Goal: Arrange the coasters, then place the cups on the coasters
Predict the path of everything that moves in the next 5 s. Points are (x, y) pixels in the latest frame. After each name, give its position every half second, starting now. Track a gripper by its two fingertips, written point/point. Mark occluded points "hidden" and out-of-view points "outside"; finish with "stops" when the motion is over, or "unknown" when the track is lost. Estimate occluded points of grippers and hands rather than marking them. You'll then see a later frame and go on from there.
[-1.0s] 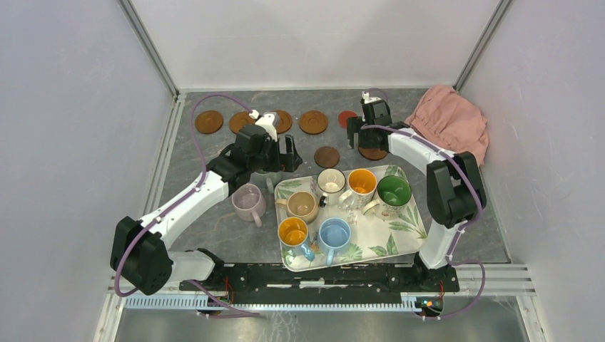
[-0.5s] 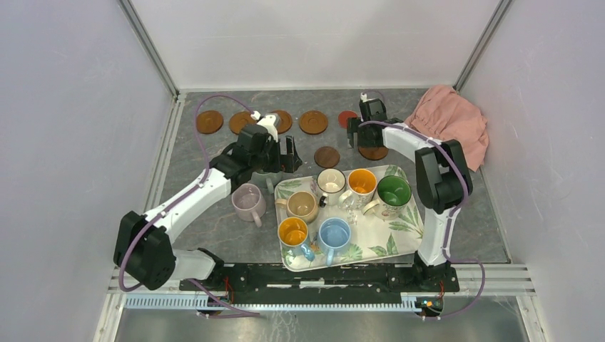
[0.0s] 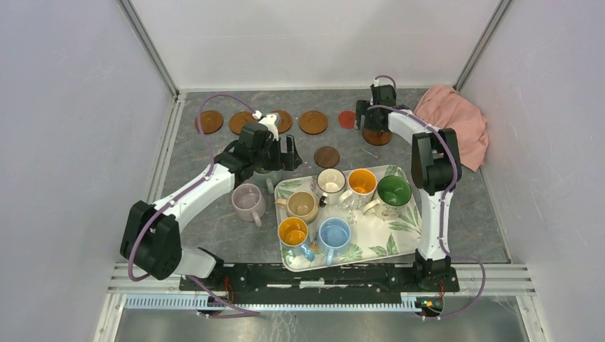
brown wooden coaster: (377, 135) (378, 132) (378, 128) (378, 125) (379, 122) (379, 118) hidden (379, 118) hidden hidden hidden
pink cloth: (450, 123) (451, 136) (451, 150) (452, 163) (453, 177) (454, 190) (459, 191) stops
robot's left gripper: (278, 160)/(301, 161) (277, 158)/(300, 160) (278, 158)/(300, 160) (278, 156)/(301, 158) (282, 155)/(303, 157) (282, 155)/(304, 158) (283, 157)/(305, 158) (281, 145)/(305, 144) (272, 151)/(295, 148) (261, 130)/(285, 124) (255, 133)/(278, 126)
robot's right gripper: (358, 127)/(379, 129) (359, 112)/(379, 115) (365, 108)/(387, 110) (423, 110)/(445, 120) (430, 168)/(449, 186) (411, 126)/(436, 138) (367, 131)/(392, 132) (359, 145)/(383, 145) (343, 141)/(366, 139) (340, 146)/(363, 143) (334, 149)/(356, 145)

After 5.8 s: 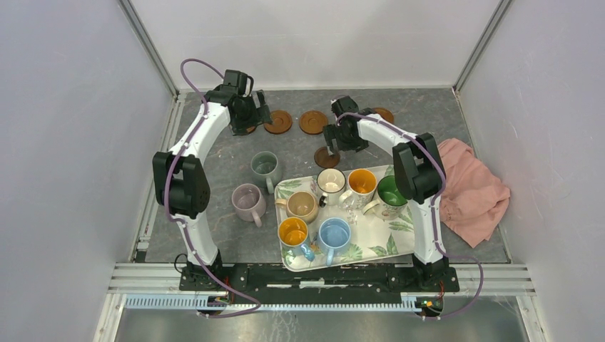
dark brown coaster: (327, 157) (353, 150) (377, 142) (397, 134) (411, 127) (413, 121) stops
robot's left gripper: (249, 132)/(272, 124) (248, 140)/(271, 132) (249, 146)/(273, 139) (250, 146)/(274, 139) (251, 145)/(275, 138) (252, 145)/(276, 139) (265, 157)/(289, 153) (284, 178)/(308, 177) (289, 192)/(313, 191) (285, 193)/(308, 190) (277, 189)/(300, 184)
robot's right gripper: (334, 155)/(357, 151) (361, 148)/(384, 152) (385, 146)/(406, 154) (412, 131)/(431, 142) (422, 124)/(440, 136) (418, 114)/(437, 126) (414, 100)/(435, 112) (387, 128)/(413, 136) (394, 148)/(420, 155) (397, 164)/(422, 172) (398, 177)/(422, 186)

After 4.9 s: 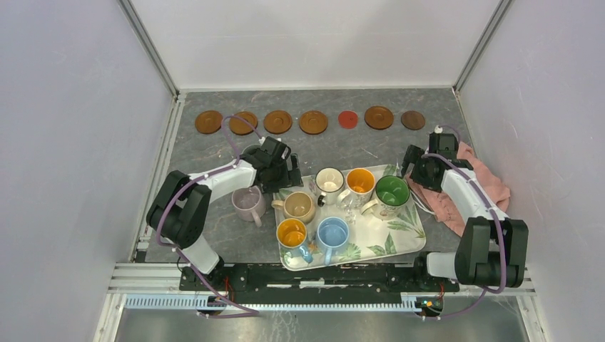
leaf-patterned tray: (350, 216) (342, 215) (328, 210) (307, 207) (306, 207) (306, 207) (303, 209) (299, 212) (296, 216) stops
white mug with black rim: (329, 183) (323, 181) (310, 177) (292, 174) (291, 174) (291, 174) (289, 175) (286, 177) stops
white mug with orange inside: (358, 185) (352, 183) (338, 180) (318, 178) (318, 178) (318, 178) (315, 181) (313, 184) stops
mug with green inside: (389, 196) (380, 207) (365, 202) (343, 203) (342, 203) (342, 203) (338, 207) (334, 212) (332, 216) stops
beige mug: (298, 206) (291, 204) (279, 198) (259, 193) (258, 193) (258, 193) (256, 193) (253, 194) stops
blue mug with yellow inside: (293, 235) (285, 232) (271, 226) (245, 219) (245, 219) (245, 219) (241, 219) (236, 219) (232, 219) stops
light blue mug: (332, 235) (324, 233) (309, 228) (285, 224) (285, 224) (285, 224) (280, 225) (275, 227) (271, 230) stops
mauve mug: (249, 202) (247, 202) (239, 202) (220, 201) (219, 201) (219, 201) (216, 201) (213, 200) stops
grey-green mug: (257, 162) (253, 160) hidden (243, 158) (243, 158) (243, 158) (243, 158) (243, 158) (243, 158) hidden hidden
robot's left gripper: (277, 190)/(300, 185) (273, 186)/(295, 180) (262, 181)/(284, 172) (249, 172)/(271, 163) (252, 171)/(274, 163) (252, 171)/(274, 163) (252, 171)/(275, 163) (250, 171)/(273, 163) (251, 173)/(274, 165) (252, 180)/(274, 172) (250, 182)/(273, 174)
robot's right gripper: (398, 176)/(423, 185) (398, 200)/(415, 207) (389, 209)/(394, 210) (365, 215)/(374, 215) (361, 161)/(372, 162) (353, 159)/(364, 159) (358, 177)/(368, 176) (358, 188)/(367, 186) (361, 204)/(367, 202) (349, 153)/(362, 152) (354, 176)/(360, 175)

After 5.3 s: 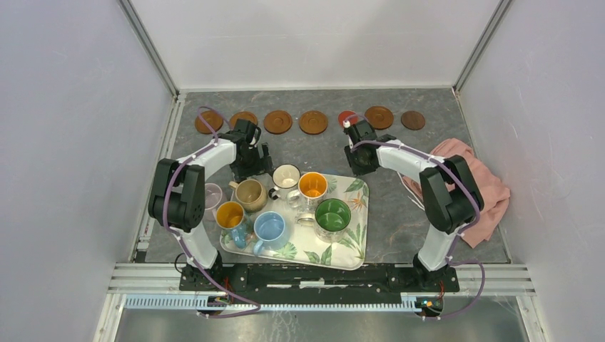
robot's left gripper: (250, 183)/(272, 176) (249, 185)/(272, 178) (249, 185)/(272, 178) (249, 185)/(272, 178) (249, 185)/(272, 178) (249, 185)/(272, 178) (249, 185)/(272, 178) (249, 185)/(272, 178) (251, 172)/(274, 165) (232, 145)/(255, 135) (267, 130)/(291, 123)
robot's right gripper: (353, 176)/(360, 174) (332, 161)/(345, 157) (330, 170)/(343, 164) (333, 172)/(346, 166) (336, 170)/(350, 163) (343, 162)/(360, 155) (325, 169)/(345, 159) (330, 171)/(351, 161) (340, 175)/(362, 168) (337, 171)/(360, 164) (347, 174)/(370, 168)

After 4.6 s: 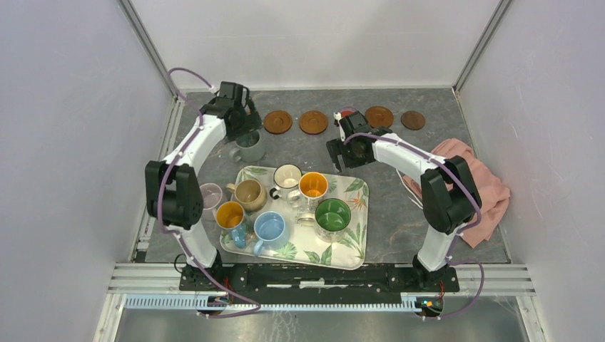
leaf-patterned tray: (296, 217) (296, 217) (296, 217) (296, 217) (296, 217) (288, 217) (269, 218) (258, 220) stops
white mug with black rim: (287, 180) (287, 180) (287, 180) (287, 180) (287, 180) (280, 180) (260, 181) (248, 183) stops
white mug with orange inside: (312, 188) (312, 188) (312, 188) (312, 188) (312, 188) (304, 189) (283, 191) (270, 193) stops
mug with green inside: (332, 218) (332, 218) (332, 218) (332, 218) (332, 218) (323, 219) (300, 221) (287, 223) stops
beige mug: (250, 195) (250, 195) (250, 195) (250, 195) (250, 195) (242, 194) (223, 194) (211, 197) stops
blue mug with yellow inside: (232, 219) (232, 219) (232, 219) (232, 219) (232, 219) (224, 219) (203, 218) (191, 220) stops
light blue mug: (271, 231) (271, 231) (271, 231) (271, 231) (271, 231) (262, 230) (240, 231) (227, 233) stops
mauve mug: (210, 200) (210, 200) (210, 200) (210, 200) (210, 200) (203, 199) (192, 197) hidden hidden hidden hidden
grey-green mug: (249, 146) (251, 147) (235, 150) (227, 152) stops
robot's left gripper: (237, 138)/(260, 128) (270, 136)/(293, 130) (258, 151)/(280, 144) (251, 153)/(273, 145) (255, 144)/(279, 136) (252, 151)/(277, 142) (253, 152)/(277, 144) (254, 154)/(278, 146) (256, 156)/(280, 147) (256, 156)/(280, 147) (254, 164)/(279, 156)
robot's right gripper: (337, 170)/(360, 163) (353, 178)/(377, 172) (362, 195)/(385, 190) (362, 210)/(376, 207) (363, 220)/(365, 220) (358, 220)/(360, 221) (334, 228)/(335, 228) (322, 226)/(326, 226) (308, 170)/(332, 168) (311, 174)/(335, 169) (313, 178)/(336, 173)

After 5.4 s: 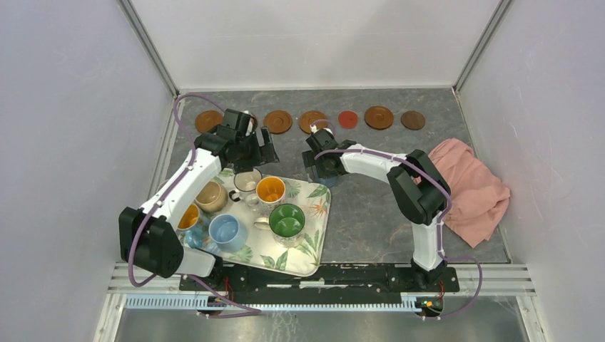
blue coaster: (325, 178) (337, 170) (339, 170) (339, 171) (338, 171) (338, 171) (337, 171) (338, 170) (342, 165) (357, 161) (394, 152)
robot's right gripper: (315, 178)/(338, 173) (328, 169)/(351, 166) (329, 168)/(353, 164) (326, 171)/(347, 163) (329, 171)/(348, 158) (328, 177)/(345, 162) (328, 178)/(345, 163) (329, 175)/(347, 161) (329, 167)/(349, 156) (344, 159)/(366, 153) (381, 148)/(405, 150)

